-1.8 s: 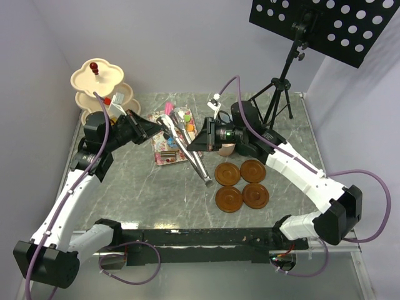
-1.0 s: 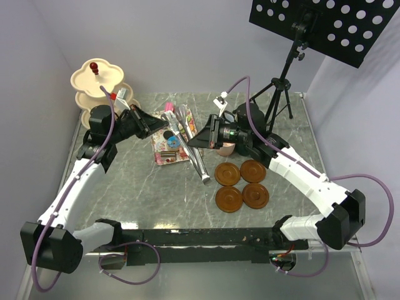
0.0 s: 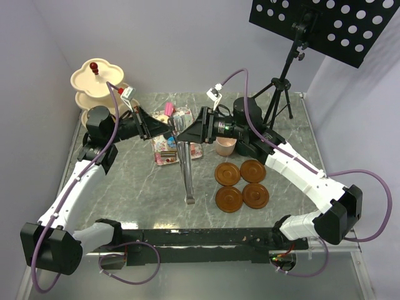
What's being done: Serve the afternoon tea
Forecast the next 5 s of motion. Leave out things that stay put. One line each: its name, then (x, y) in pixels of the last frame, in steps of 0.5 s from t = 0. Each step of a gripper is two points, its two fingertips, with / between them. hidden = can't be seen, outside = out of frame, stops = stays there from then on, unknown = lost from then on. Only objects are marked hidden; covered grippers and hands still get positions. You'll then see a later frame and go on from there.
metal tongs: (185, 154) (187, 156) (189, 156) (188, 156) (184, 156) (182, 154) (186, 151) (183, 157) (180, 166) (179, 170) (179, 170)
robot's left gripper: (173, 128)/(173, 128) (174, 130)/(174, 130) (173, 130)/(173, 130) (175, 130)/(175, 130) (176, 129)/(176, 129) (177, 133)/(177, 133) (176, 123)/(176, 123) (168, 129)/(168, 129) (169, 148)/(169, 148) (161, 148)/(181, 149) (165, 180)/(185, 179)
robot's right gripper: (177, 137)/(182, 137) (184, 127)/(186, 127) (190, 125)/(190, 125) (186, 127)/(186, 127) (173, 132)/(173, 132) (168, 136)/(168, 136) (175, 129)/(179, 129) (188, 136)/(203, 135) (204, 142)/(221, 144) (209, 144)/(227, 146) (212, 143)/(230, 144)

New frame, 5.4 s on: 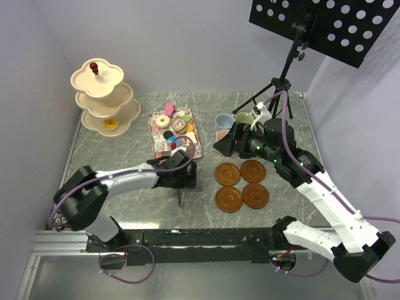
metal tongs: (182, 171) (180, 163) (178, 155) (167, 140) (156, 124) (158, 117) (159, 116) (159, 119) (157, 131) (156, 137) (156, 137)
robot's left gripper: (175, 184)/(194, 185) (173, 181)/(185, 181) (176, 168)/(185, 167) (162, 152)/(170, 150) (152, 136)/(160, 136) (155, 122)/(164, 122) (153, 123)/(164, 123) (153, 125)/(164, 125) (152, 129)/(163, 130) (146, 136)/(164, 137) (139, 132)/(154, 130)
robot's right gripper: (215, 144)/(232, 146) (216, 143)/(232, 145) (214, 143)/(230, 144) (217, 138)/(232, 140) (221, 129)/(237, 133) (224, 125)/(240, 129) stops

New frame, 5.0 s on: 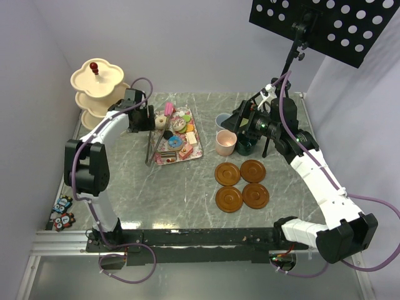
metal tongs: (156, 137) (156, 137) (153, 135) (165, 136) (180, 136) (183, 135) (182, 136) (181, 135) (174, 137) (168, 141) (170, 142)
sprinkled donut: (179, 124) (179, 124) (179, 124) (179, 124) (179, 124) hidden (179, 124) (179, 124) (179, 124) (178, 123) (179, 115)
robot's left gripper: (139, 132)/(154, 130) (147, 136)/(153, 135) (147, 133)/(147, 133) (156, 121)/(156, 121) (172, 120)/(172, 120) (170, 121)/(170, 121) (161, 125)/(161, 125) (152, 123)/(152, 123) (160, 126)/(160, 126) (160, 135)/(162, 135) (155, 137)/(174, 138)
robot's right gripper: (222, 124)/(238, 128) (222, 125)/(237, 129) (223, 127)/(239, 130) (200, 124)/(218, 126) (183, 126)/(200, 128) (181, 123)/(188, 124) (193, 125)/(193, 125) (204, 119)/(204, 119) (200, 119)/(217, 124) (223, 120)/(242, 124) (227, 127)/(246, 131)

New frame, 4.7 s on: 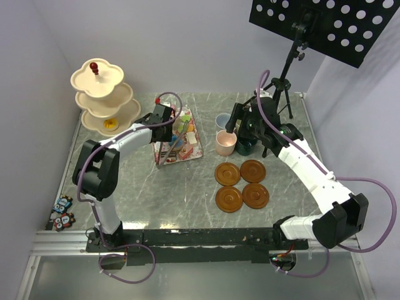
metal tongs: (170, 141) (170, 142) (170, 142) (168, 141) (162, 136) (157, 131) (154, 124) (156, 125) (155, 126) (154, 126) (151, 125)
sprinkled donut: (177, 122) (180, 111) stops
robot's left gripper: (159, 138)/(168, 138) (156, 141)/(175, 142) (159, 145)/(177, 146) (160, 145)/(173, 147) (160, 139)/(171, 140) (151, 134)/(161, 135) (145, 126)/(156, 126) (145, 127)/(158, 127) (145, 130)/(158, 132) stops

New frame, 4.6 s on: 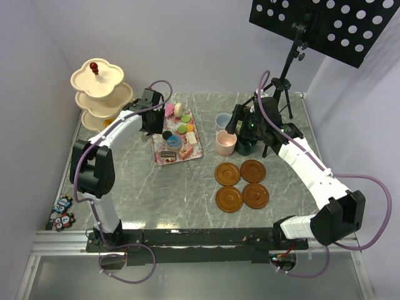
metal tongs: (154, 126) (149, 125) (144, 124) (140, 123) (128, 123) (125, 122) (125, 123) (125, 122) (125, 122) (128, 123) (140, 124)
robot's left gripper: (144, 130)/(158, 132) (143, 129)/(156, 132) (145, 130)/(155, 132) (135, 126)/(145, 127) (121, 127)/(131, 127) (117, 127)/(127, 128) (114, 128)/(128, 128) (114, 126)/(126, 126) (112, 127)/(125, 127) (124, 125)/(137, 125) (141, 128)/(154, 130)

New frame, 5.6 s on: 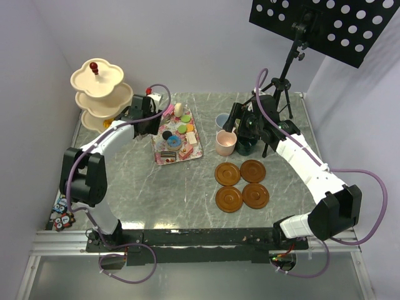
metal tongs: (154, 125) (155, 122) (156, 121) (151, 115) (141, 109) (124, 118) (120, 117) (109, 115) (103, 116) (98, 118) (94, 120)
pink cake roll: (168, 111) (169, 110) (168, 108) (164, 99) (153, 88) (134, 99) (130, 98) (118, 95) (111, 97) (106, 100) (101, 102)
robot's left gripper: (145, 126)/(156, 129) (147, 124)/(157, 128) (149, 121)/(157, 123) (151, 121)/(158, 123) (134, 113)/(142, 113) (116, 122)/(124, 122) (112, 118)/(120, 118) (102, 117)/(111, 117) (87, 122)/(96, 121) (86, 122)/(99, 121) (86, 122)/(100, 121)

